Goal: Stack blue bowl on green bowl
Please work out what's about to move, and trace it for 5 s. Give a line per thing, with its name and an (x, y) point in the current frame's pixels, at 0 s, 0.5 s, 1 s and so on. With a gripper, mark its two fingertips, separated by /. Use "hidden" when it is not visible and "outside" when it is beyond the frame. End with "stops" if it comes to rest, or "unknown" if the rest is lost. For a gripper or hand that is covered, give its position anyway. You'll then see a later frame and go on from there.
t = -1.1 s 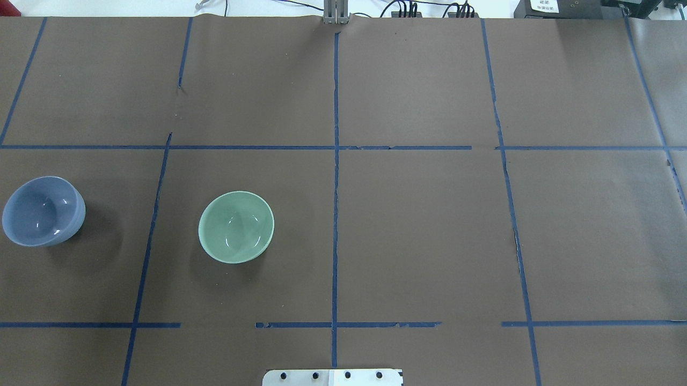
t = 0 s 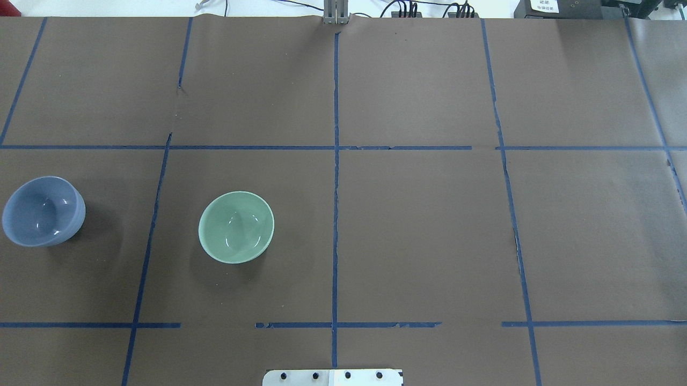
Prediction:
blue bowl: (44, 211) (44, 211) (44, 210) (50, 198) (54, 195) (113, 172) (189, 184) (218, 208) (233, 222) stops
black robot gripper: outside (15, 174)/(13, 182) (31, 189)/(28, 196) (22, 189)/(21, 195) (23, 186)/(21, 192) (77, 171)/(76, 178) (152, 186)/(152, 193) (186, 208)/(184, 216) (208, 217)/(206, 223) (210, 216)/(209, 223) (208, 209)/(207, 221)

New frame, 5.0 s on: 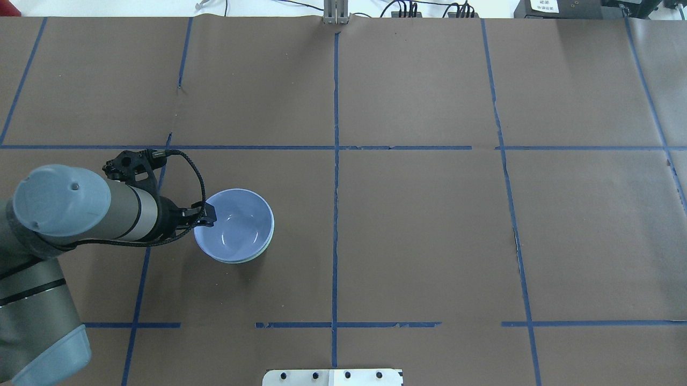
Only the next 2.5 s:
black robot gripper: (215, 211)/(214, 223) (114, 176)/(112, 186) outside outside outside outside

